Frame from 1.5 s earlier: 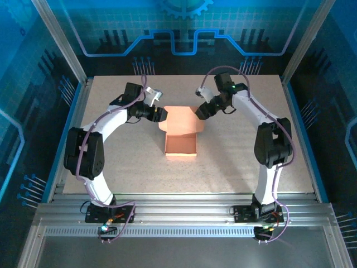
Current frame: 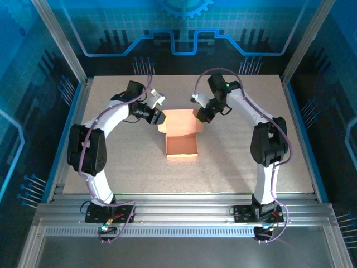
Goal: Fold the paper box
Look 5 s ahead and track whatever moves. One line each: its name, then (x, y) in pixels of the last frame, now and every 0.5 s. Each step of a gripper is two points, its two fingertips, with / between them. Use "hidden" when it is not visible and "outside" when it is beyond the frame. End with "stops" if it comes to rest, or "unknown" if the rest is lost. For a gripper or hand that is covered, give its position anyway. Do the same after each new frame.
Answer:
orange paper box: (181, 133) (183, 132) (184, 131) (185, 130) (186, 131) (187, 132) (188, 133) (189, 134) (190, 135) (191, 133) (193, 134)
robot's left gripper: (164, 118)/(166, 120) (164, 121)/(164, 121) (165, 120)/(165, 120) (167, 116)/(167, 117) (168, 114)/(168, 114) (172, 119)/(172, 119) (173, 121)/(173, 121) (174, 123)/(174, 123) (175, 124)/(175, 124) (176, 123)/(176, 123) (177, 128)/(177, 128)
robot's right gripper: (198, 120)/(198, 120) (198, 120)/(198, 119) (199, 118)/(199, 118) (202, 117)/(202, 117) (202, 116)/(202, 116) (205, 121)/(205, 121) (205, 123)/(205, 123) (206, 124)/(206, 124) (206, 125)/(206, 125) (206, 125)/(207, 125) (208, 127)/(208, 127)

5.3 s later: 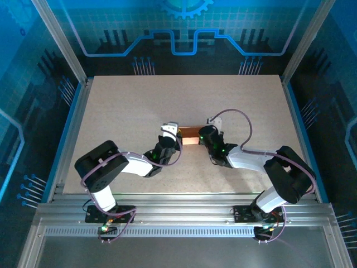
robot's left gripper: (177, 130)/(177, 130) (178, 131)/(179, 131) (181, 132)/(181, 132) (182, 134)/(182, 134) (183, 135)/(183, 135) (183, 137)/(183, 137) (183, 136)/(183, 136) (183, 136)/(183, 136) (183, 137)/(183, 137) (180, 139)/(187, 142) (177, 141)/(191, 149)
robot's right gripper: (208, 130)/(208, 130) (206, 132)/(209, 132) (201, 136)/(213, 135) (201, 140)/(212, 139) (203, 142)/(213, 141) (203, 145)/(218, 143) (217, 148)/(234, 145) (219, 130)/(235, 131) (207, 131)/(219, 137) (206, 134)/(217, 141) (205, 133)/(217, 140)

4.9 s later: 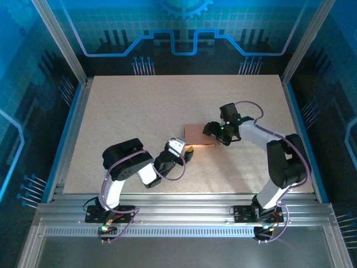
robot's left gripper: (179, 140)/(191, 147) (175, 145)/(190, 154) (170, 148)/(184, 157) (171, 129)/(186, 125) (180, 135)/(188, 133) (180, 134)/(186, 133) (181, 133)/(185, 131) (177, 135)/(188, 131) (174, 132)/(189, 128) (177, 129)/(187, 126) (178, 132)/(185, 129)
robot's right gripper: (206, 134)/(217, 140) (205, 133)/(217, 140) (204, 132)/(217, 138) (204, 132)/(216, 137) (203, 133)/(213, 136) (204, 132)/(210, 134) (203, 130)/(209, 133) (202, 132)/(211, 136) (208, 132)/(217, 137) (211, 136)/(218, 143) (209, 145)/(216, 152)

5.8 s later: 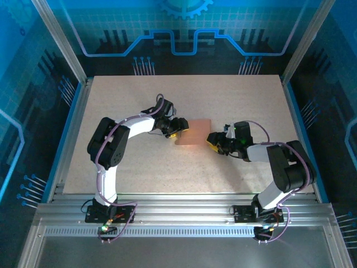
orange paper box: (195, 132) (191, 130) (190, 129) (189, 128) (189, 128) (188, 127) (187, 125) (186, 122) stops
robot's left gripper: (177, 134)/(187, 129) (173, 128)/(184, 123) (166, 121)/(181, 119) (168, 125)/(175, 122) (172, 128)/(175, 126) (171, 126)/(173, 125) (171, 125)/(172, 125) (170, 126)/(172, 125) (169, 129)/(170, 127) stops
robot's right gripper: (206, 139)/(209, 144) (205, 135)/(209, 140) (204, 132)/(208, 136) (203, 131)/(207, 136) (203, 130)/(207, 135) (202, 130)/(208, 137) (202, 129)/(210, 138) (201, 119)/(209, 127) (192, 111)/(201, 116) (188, 111)/(198, 115) (184, 107)/(195, 110)

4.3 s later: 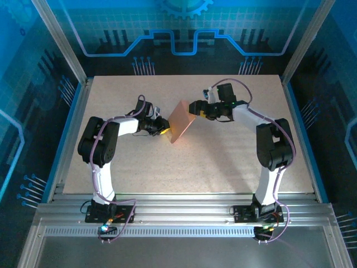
orange paper box: (182, 121) (183, 122) (184, 123) (187, 121) (190, 118) (193, 114) (199, 116) (205, 117) (202, 121) stops
robot's left gripper: (168, 129)/(170, 128) (168, 130)/(170, 128) (168, 129)/(171, 127) (168, 129)/(171, 127) (166, 129)/(171, 126) (152, 105)/(166, 106) (158, 113)/(170, 130) (173, 111)/(179, 126) (183, 119)/(185, 128) (185, 122)/(187, 129) (186, 123)/(187, 129)
robot's right gripper: (188, 111)/(197, 115) (186, 108)/(197, 112) (185, 109)/(197, 112) (189, 113)/(200, 117) (191, 113)/(196, 115) (200, 108)/(205, 112) (217, 105)/(219, 110) (217, 111)/(218, 117) (215, 114)/(216, 120) stops

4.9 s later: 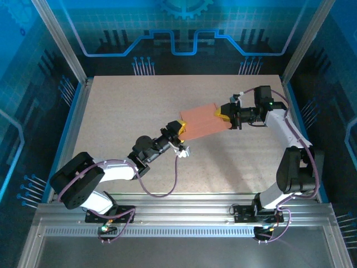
orange paper box: (202, 122) (199, 123) (193, 130) (190, 140) (190, 145) stops
robot's left gripper: (186, 123)/(187, 128) (185, 123)/(188, 130) (180, 130)/(183, 138) (178, 144)/(180, 151) (177, 147)/(179, 154) (177, 148)/(179, 155) (177, 149)/(179, 155) (177, 148)/(179, 155) (177, 145)/(179, 152) stops
robot's right gripper: (215, 114)/(216, 121) (223, 106)/(228, 118) (221, 120)/(235, 116) (213, 133)/(224, 122) (208, 128)/(214, 121) (206, 133)/(209, 129) (206, 134)/(207, 133) (206, 132)/(206, 132) (206, 132)/(206, 132) (208, 135)/(209, 135) (210, 135)/(210, 135)

